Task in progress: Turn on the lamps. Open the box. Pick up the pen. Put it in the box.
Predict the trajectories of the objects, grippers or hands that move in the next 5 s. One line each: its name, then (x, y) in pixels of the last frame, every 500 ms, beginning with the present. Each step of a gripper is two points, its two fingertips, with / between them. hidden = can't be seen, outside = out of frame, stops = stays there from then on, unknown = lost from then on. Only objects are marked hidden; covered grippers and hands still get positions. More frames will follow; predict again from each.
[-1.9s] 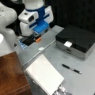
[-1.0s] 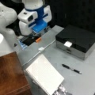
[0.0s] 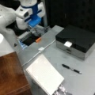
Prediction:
robot gripper: (30, 32)/(40, 26) (29, 32)/(39, 26) (29, 33)/(38, 28) (31, 35)/(37, 31) (34, 35)/(36, 34) (35, 37)/(36, 37) (37, 40)/(37, 40) (38, 43)/(39, 42) (39, 45)/(40, 45) (40, 47)/(41, 47) (41, 49)/(42, 49)

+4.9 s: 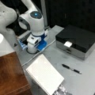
robot gripper: (41, 49)/(42, 49) (41, 50)/(42, 49) (41, 50)/(42, 50) (41, 51)/(41, 50) (38, 52)/(39, 51) (38, 50)/(38, 49) (37, 48)/(38, 47) (36, 46)/(38, 45) (35, 43)/(39, 41) (32, 41)/(40, 36) (31, 40)/(41, 34)

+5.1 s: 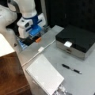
robot gripper: (31, 40)/(41, 34) (34, 37)/(45, 31) (40, 36)/(51, 29) (48, 38)/(58, 30) (54, 43)/(63, 33) (60, 47)/(66, 36) (63, 49)/(69, 38) (67, 51)/(72, 40) (70, 52)/(74, 41) (71, 50)/(74, 41) (71, 48)/(73, 41)

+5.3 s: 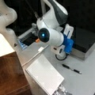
black box lid: (77, 37) (77, 37) (77, 37) (77, 36) (77, 33) (78, 29) (79, 26) (80, 23) (82, 21) (83, 20) (83, 20)
robot gripper: (71, 47)/(72, 42) (70, 46)/(71, 43) (70, 45)/(71, 44) (71, 43)/(71, 42) (72, 38)/(72, 36) (74, 31)/(75, 29) (77, 24)/(77, 23) (80, 19)/(80, 17) (83, 14)/(83, 12) (84, 12)/(85, 10) (86, 11)/(86, 9)

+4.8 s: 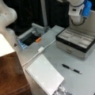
black box lid: (83, 20) (83, 20) (84, 20) (85, 19) (86, 18) (87, 18) stops
robot gripper: (85, 11)/(86, 9) (86, 11)/(87, 9) (87, 10)/(87, 9) (87, 10)/(88, 5) (87, 12)/(89, 3) (85, 14)/(88, 4) (83, 15)/(86, 5) (78, 21)/(82, 10) (70, 34)/(75, 23) (63, 44)/(69, 32) (56, 52)/(64, 41)

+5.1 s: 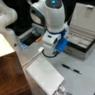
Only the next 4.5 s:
robot gripper: (55, 53)/(63, 43) (55, 58)/(63, 48) (58, 59)/(65, 49) (61, 61)/(67, 50) (64, 62)/(69, 50) (67, 63)/(70, 51) (71, 64)/(71, 52) (74, 66)/(71, 54) (75, 69)/(70, 58) (76, 72)/(70, 62)

